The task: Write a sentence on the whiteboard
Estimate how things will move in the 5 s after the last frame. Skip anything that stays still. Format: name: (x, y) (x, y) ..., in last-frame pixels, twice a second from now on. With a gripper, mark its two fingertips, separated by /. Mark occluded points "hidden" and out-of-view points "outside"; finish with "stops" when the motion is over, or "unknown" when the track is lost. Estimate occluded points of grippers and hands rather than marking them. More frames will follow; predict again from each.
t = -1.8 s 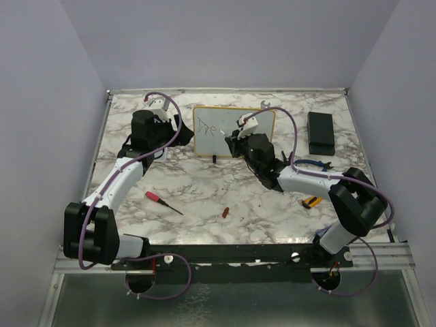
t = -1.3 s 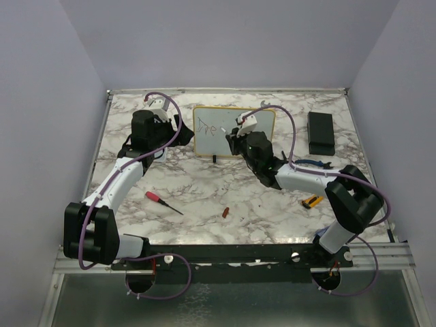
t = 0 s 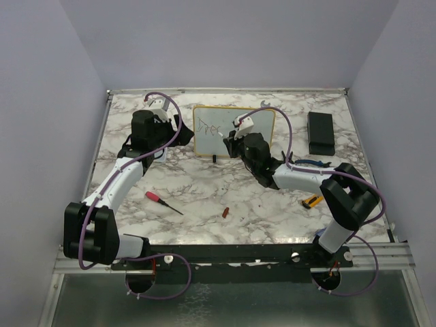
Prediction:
white marker pen: (226, 140) (228, 140) (228, 136) (228, 137) (229, 140) (230, 141) (234, 138) stops
robot's right gripper: (226, 138)/(227, 138) (228, 137)/(228, 137) (227, 132)/(228, 132) (228, 133)/(228, 132) (229, 137)/(230, 136) (230, 139)/(231, 139) (233, 136)/(234, 136) (236, 132)/(237, 132) (233, 133)/(234, 133) (233, 133)/(234, 132) (234, 137)/(235, 136)

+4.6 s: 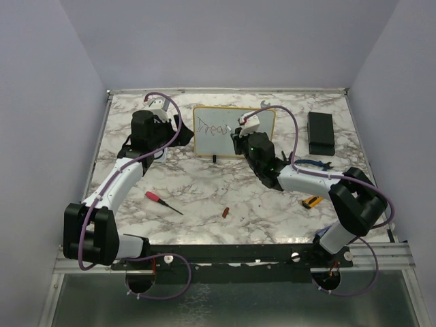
white marker pen: (234, 136) (235, 139) (235, 141) (235, 142) (236, 140) (238, 138) (239, 144) (240, 140) (241, 138) (242, 141) (244, 140)
robot's right gripper: (234, 133)/(234, 133) (234, 137)/(235, 137) (234, 137)/(235, 137) (235, 140)/(236, 140) (234, 135)/(235, 135) (237, 134)/(238, 134) (239, 142)/(239, 141) (238, 136)/(239, 136) (241, 133)/(242, 133) (242, 139)/(243, 139) (244, 137)/(245, 137)

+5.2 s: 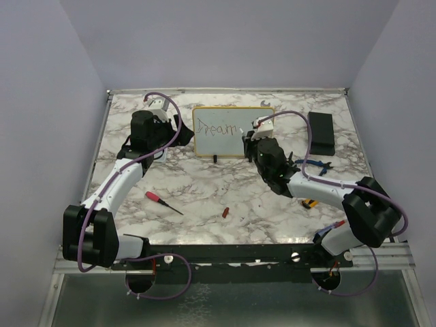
white marker pen: (245, 139) (246, 136) (245, 137) (247, 141) (246, 143) (252, 140) (257, 140) (250, 143) (222, 154) (214, 153) (212, 152)
robot's right gripper: (245, 136)/(246, 135) (246, 133)/(247, 133) (244, 134)/(245, 134) (247, 138)/(248, 138) (245, 141)/(246, 141) (255, 133)/(256, 133) (256, 139)/(257, 139) (248, 142)/(249, 142) (219, 150)/(220, 150) (212, 151)/(213, 151) (210, 150)/(211, 150)

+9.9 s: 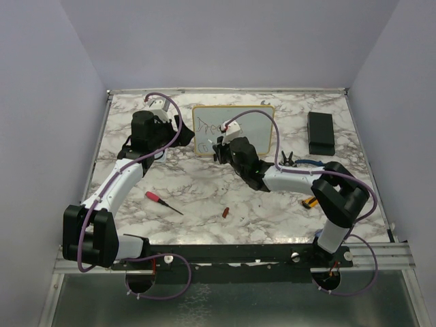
white marker pen: (217, 148) (217, 151) (217, 153) (217, 155) (217, 155) (218, 151) (221, 152) (223, 153) (222, 151) (225, 151) (225, 153)
robot's right gripper: (214, 146)/(215, 145) (215, 149)/(215, 148) (216, 153)/(217, 153) (216, 158)/(217, 157) (216, 155)/(217, 155) (218, 149)/(219, 148) (221, 152)/(222, 151) (222, 156)/(223, 156) (221, 151)/(222, 150) (226, 149)/(226, 149) (226, 153)/(227, 153)

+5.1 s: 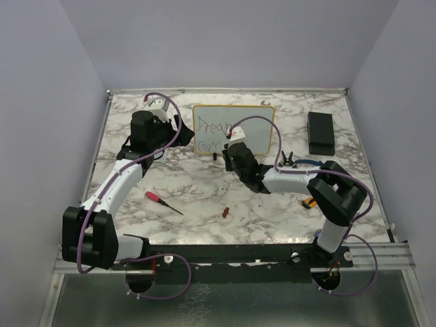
white marker pen: (225, 153) (225, 155) (226, 154) (227, 152) (231, 151) (230, 152) (231, 153) (234, 154) (234, 152) (232, 148) (230, 151)
robot's right gripper: (226, 155)/(226, 155) (226, 157)/(227, 157) (225, 158)/(226, 158) (224, 150)/(225, 150) (229, 150)/(230, 150) (228, 150)/(228, 149) (230, 152)/(230, 152) (233, 153)/(234, 153) (234, 150)/(235, 150) (231, 146)/(232, 146) (228, 150)/(229, 150)

